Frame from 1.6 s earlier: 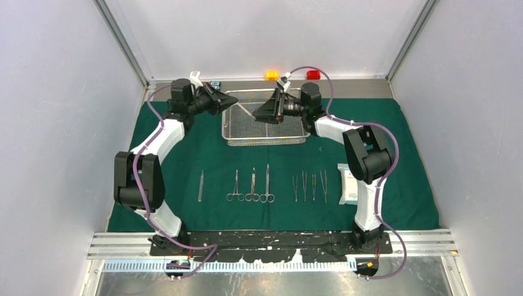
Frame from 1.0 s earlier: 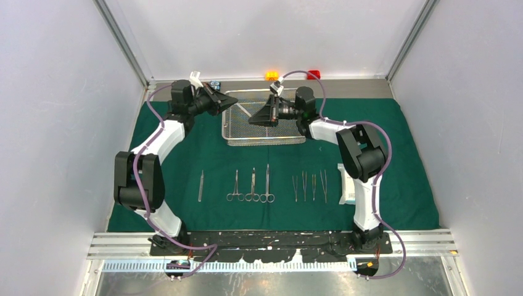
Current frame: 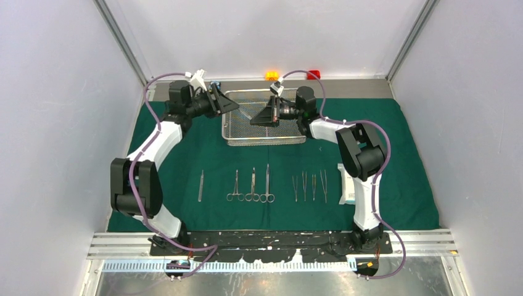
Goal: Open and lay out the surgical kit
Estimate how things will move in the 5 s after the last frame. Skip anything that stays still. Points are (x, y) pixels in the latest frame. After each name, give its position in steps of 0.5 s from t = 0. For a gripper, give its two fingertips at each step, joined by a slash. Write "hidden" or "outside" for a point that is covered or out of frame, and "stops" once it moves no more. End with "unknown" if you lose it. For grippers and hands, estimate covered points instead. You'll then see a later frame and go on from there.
slim metal scalpel handle: (246, 114) hidden hidden hidden hidden hidden hidden hidden hidden (216, 173) (208, 182)
robot's left gripper: (230, 108)/(238, 105) (233, 98)/(242, 117) (245, 130)/(241, 149) (238, 141)/(233, 155) (240, 148)/(237, 156) (240, 149)/(237, 156) (240, 146)/(237, 154) (239, 148)/(237, 153) (237, 151)/(236, 153) (224, 166)/(225, 167) (211, 179)/(213, 179)
robot's right gripper: (251, 123)/(251, 123) (248, 144)/(248, 144) (244, 153)/(244, 153) (244, 154)/(244, 154) (245, 155)/(245, 155) (245, 155)/(245, 155) (245, 155)/(245, 155) (245, 156)/(245, 156) (245, 156)/(245, 156) (263, 146)/(266, 147) (284, 146)/(288, 145)

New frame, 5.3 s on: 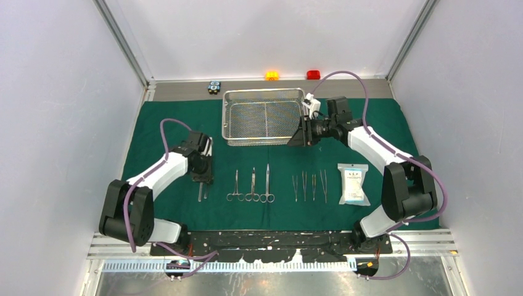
robot's left gripper: (209, 182)/(210, 181) (206, 183)/(207, 182) (206, 183)/(208, 183) (205, 183)/(209, 183) (205, 183)/(209, 183) (206, 180)/(209, 180) (207, 178)/(209, 178) (207, 178)/(209, 178) (208, 180)/(209, 180) (209, 180)/(210, 180) (202, 162)/(214, 162)
robot's right gripper: (289, 144)/(292, 143) (289, 144)/(292, 143) (289, 144)/(291, 144) (289, 145)/(291, 144) (288, 145)/(291, 145) (288, 145)/(291, 145) (288, 145)/(291, 145) (288, 145)/(291, 145) (289, 145)/(291, 145) (289, 145)/(292, 145) (296, 140)/(303, 139)

